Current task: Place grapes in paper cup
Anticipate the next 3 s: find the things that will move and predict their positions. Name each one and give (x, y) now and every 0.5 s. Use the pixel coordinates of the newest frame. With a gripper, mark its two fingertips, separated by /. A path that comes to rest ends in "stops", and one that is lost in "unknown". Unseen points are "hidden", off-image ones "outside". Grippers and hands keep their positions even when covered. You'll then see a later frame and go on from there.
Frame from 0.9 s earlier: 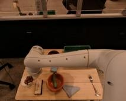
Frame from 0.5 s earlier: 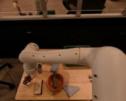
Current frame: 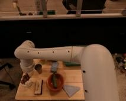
robot's right gripper: (28, 77)/(27, 76) (28, 76)/(27, 75) (28, 76)/(27, 76) (27, 76)/(26, 76) (27, 75)/(26, 75) (29, 75)/(24, 75) (34, 75)/(19, 74)

